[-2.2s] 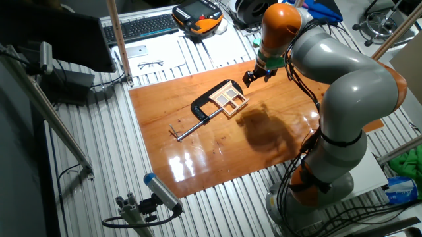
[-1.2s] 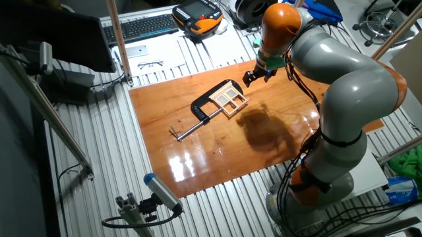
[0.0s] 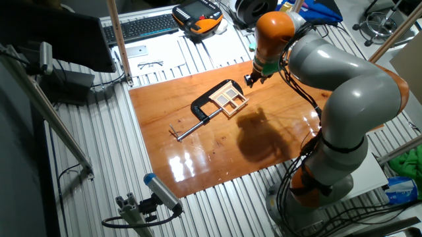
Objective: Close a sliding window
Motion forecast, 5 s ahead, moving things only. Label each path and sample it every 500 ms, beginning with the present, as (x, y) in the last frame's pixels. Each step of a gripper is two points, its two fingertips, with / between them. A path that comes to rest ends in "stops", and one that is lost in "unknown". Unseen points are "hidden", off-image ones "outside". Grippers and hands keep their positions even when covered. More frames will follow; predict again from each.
gripper: (249, 86)/(259, 83) (251, 86)/(254, 85) (250, 85)/(250, 85) (242, 87)/(242, 87) (237, 91)/(237, 91) (234, 90)/(234, 90) stops

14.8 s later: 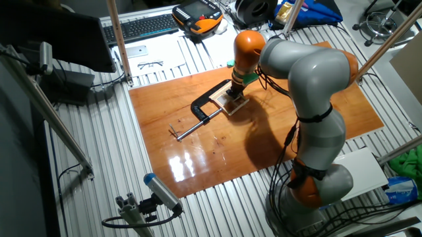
gripper: (232, 97)/(232, 97) (233, 98)/(233, 98) (230, 94)/(230, 94) (227, 92)/(227, 92) stops

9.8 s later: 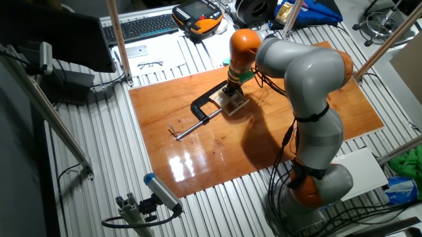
gripper: (229, 95)/(229, 95) (229, 95)/(229, 95) (230, 96)/(230, 96) (230, 96)/(230, 96) (230, 97)/(230, 97) (230, 97)/(230, 97) (230, 97)/(230, 97) (229, 93)/(229, 93) (224, 96)/(224, 96) (220, 97)/(220, 97) (221, 99)/(221, 99)

